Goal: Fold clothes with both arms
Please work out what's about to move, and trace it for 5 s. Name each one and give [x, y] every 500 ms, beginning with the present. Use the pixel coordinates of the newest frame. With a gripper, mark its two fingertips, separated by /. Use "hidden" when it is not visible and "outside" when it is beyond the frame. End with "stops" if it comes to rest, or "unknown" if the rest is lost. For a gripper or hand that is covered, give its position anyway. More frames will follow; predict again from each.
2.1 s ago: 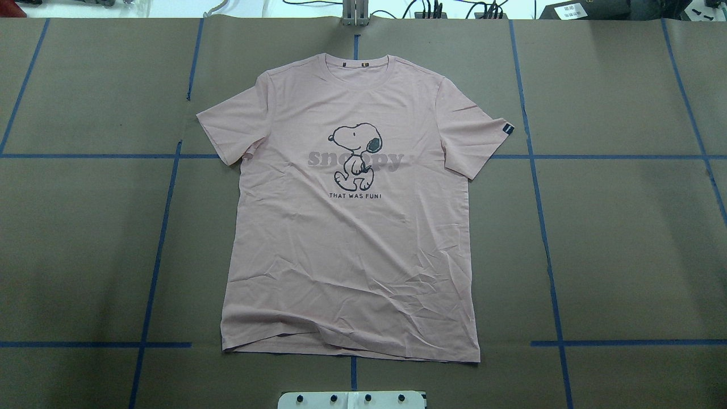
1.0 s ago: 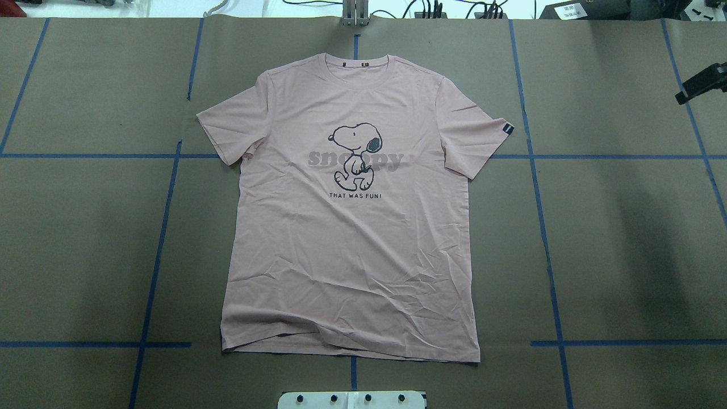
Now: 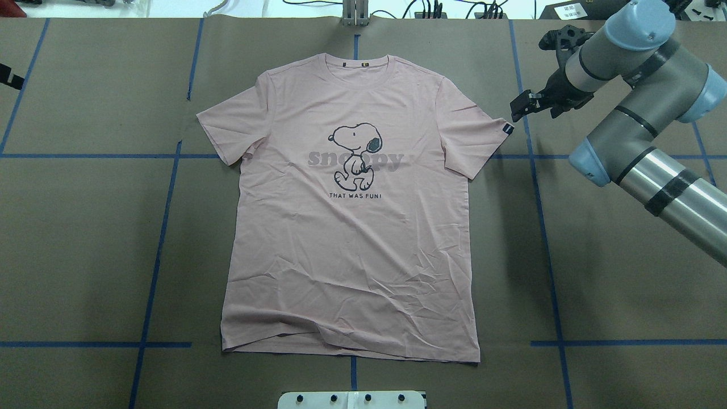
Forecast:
robot's left gripper: outside/[21, 86] outside/[25, 80] outside/[26, 79] outside/[26, 80] outside/[26, 79] outside/[25, 79] outside/[25, 79] outside/[25, 78] outside/[38, 69] [106, 94]/[149, 89] [169, 108]/[207, 101]
robot's right gripper: [516, 118]/[552, 114] [497, 125]/[532, 120] [495, 131]/[528, 126] [502, 132]/[517, 130] [501, 127]/[502, 127] [472, 124]/[472, 124] [421, 120]/[422, 120] [393, 104]/[397, 104] [369, 110]/[399, 108] [385, 106]/[427, 110] [455, 118]/[499, 126]

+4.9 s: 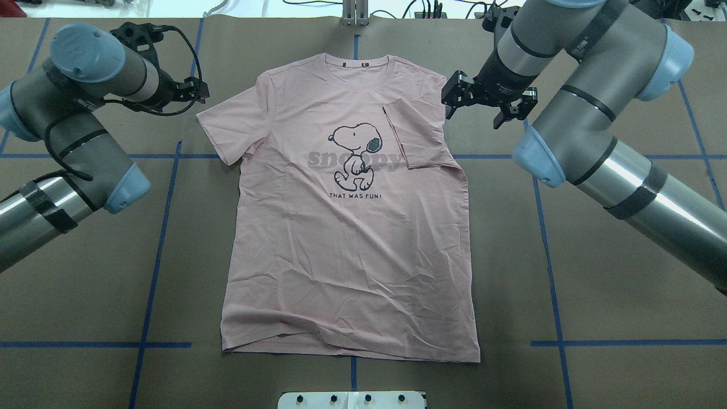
robot's left gripper: [163, 107]/[202, 100] [183, 112]/[219, 106] [190, 117]/[221, 112] [202, 116]/[215, 115] [219, 110]/[220, 110] [275, 114]/[276, 114] [308, 107]/[309, 107] [309, 105]/[331, 98] [274, 137]/[315, 125] [235, 185]/[278, 178] [228, 192]/[272, 186]
robot's right gripper: [446, 115]/[490, 124] [470, 122]/[514, 131] [472, 121]/[515, 131] [471, 121]/[515, 130] [473, 122]/[516, 131] [477, 125]/[521, 134] [478, 128]/[521, 137] [477, 135]/[520, 144] [475, 177]/[516, 186] [467, 262]/[511, 274] [455, 325]/[500, 336]

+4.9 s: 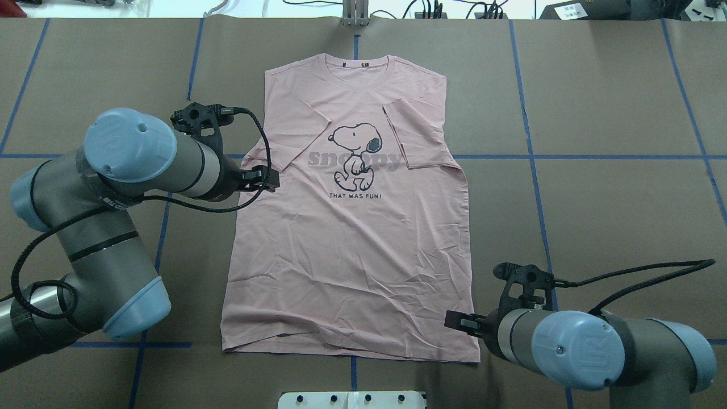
robot's left gripper: [229, 192]/[272, 185] [229, 192]/[273, 186] [230, 193]/[273, 187] [230, 192]/[274, 186] [230, 192]/[274, 186] [230, 192]/[274, 186] [230, 193]/[274, 187] [207, 219]/[250, 209] [205, 306]/[248, 288] [208, 343]/[250, 324] [210, 348]/[247, 330]
robot's right gripper: [457, 318]/[503, 329] [451, 335]/[495, 345] [451, 341]/[495, 350] [453, 345]/[495, 354] [458, 349]/[490, 356] [460, 351]/[487, 357] [472, 353]/[473, 353] [468, 340]/[470, 341] [466, 326]/[467, 326] stops

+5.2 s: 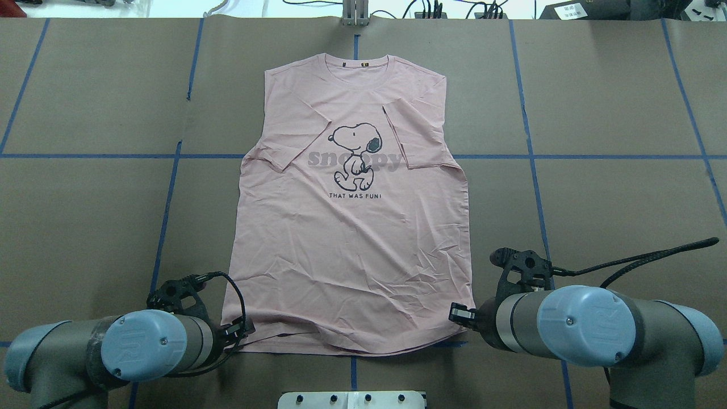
pink Snoopy T-shirt: [351, 212] [350, 212] [348, 212] [347, 214] [347, 221] [356, 271] [356, 252] [356, 228] [353, 211] [351, 198] [351, 193]
robot's left gripper: [210, 349]/[246, 331] [218, 348]/[241, 337] [229, 345]/[233, 343] [230, 345]/[231, 344] [219, 361]/[220, 360] [220, 404]/[221, 403] [221, 399]/[222, 399] [222, 307]/[223, 307] [228, 219]/[229, 219] [221, 168]/[222, 168] [230, 143]/[231, 142]
robot's right gripper: [467, 321]/[468, 321] [467, 319]/[469, 319] [469, 318]/[470, 318] [472, 317]/[473, 318] [492, 345]/[493, 345] outside [505, 387]/[506, 387] [478, 261]/[479, 261] [460, 173]/[461, 173] [461, 137]/[462, 137] [452, 118]/[453, 118]

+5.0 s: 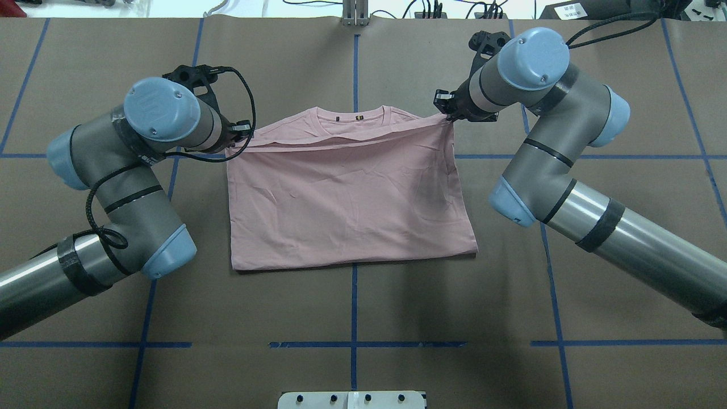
robot's left gripper: [231, 141]/[232, 141] [238, 135]/[239, 135] [239, 135]/[240, 135] [238, 138]/[244, 136] [221, 143]/[258, 133] [230, 141]/[270, 129] [237, 148]/[277, 134] stops
robot's right gripper: [451, 117]/[452, 117] [453, 113]/[454, 113] [447, 121]/[448, 121] [442, 124]/[445, 125] [431, 116]/[465, 124] [447, 161]/[486, 170] [452, 210]/[491, 217] [449, 227]/[488, 232] [449, 236]/[485, 241] [451, 239]/[481, 242] [452, 243]/[477, 246]

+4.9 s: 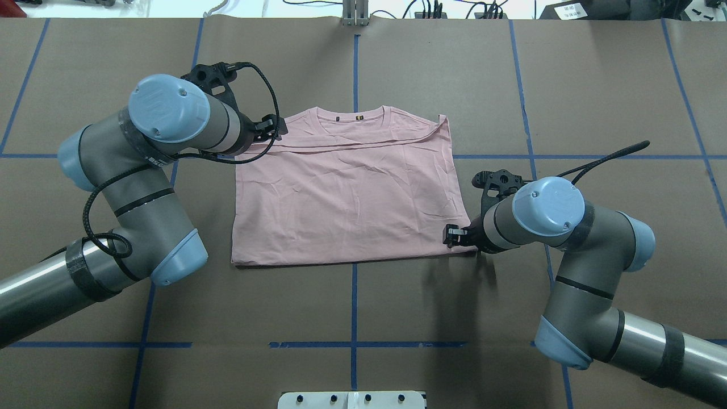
pink Snoopy T-shirt: [352, 190] [352, 190] [352, 190] [373, 206] [401, 236] [423, 261] stops
robot's left gripper: [237, 148]/[278, 135] [238, 148]/[278, 135] [239, 148]/[279, 134] [240, 147]/[280, 133] [246, 153]/[286, 138] [260, 179]/[301, 163] [276, 259]/[317, 237] [277, 305]/[315, 279] [278, 315]/[315, 289] [279, 313]/[312, 289] [286, 308]/[306, 293]
robot's right gripper: [451, 243]/[478, 246] [455, 243]/[473, 245] [465, 241]/[466, 241] [492, 257]/[493, 257] [522, 320]/[523, 320] [532, 351]/[542, 353] [508, 311]/[550, 320] [492, 289]/[538, 301] stops

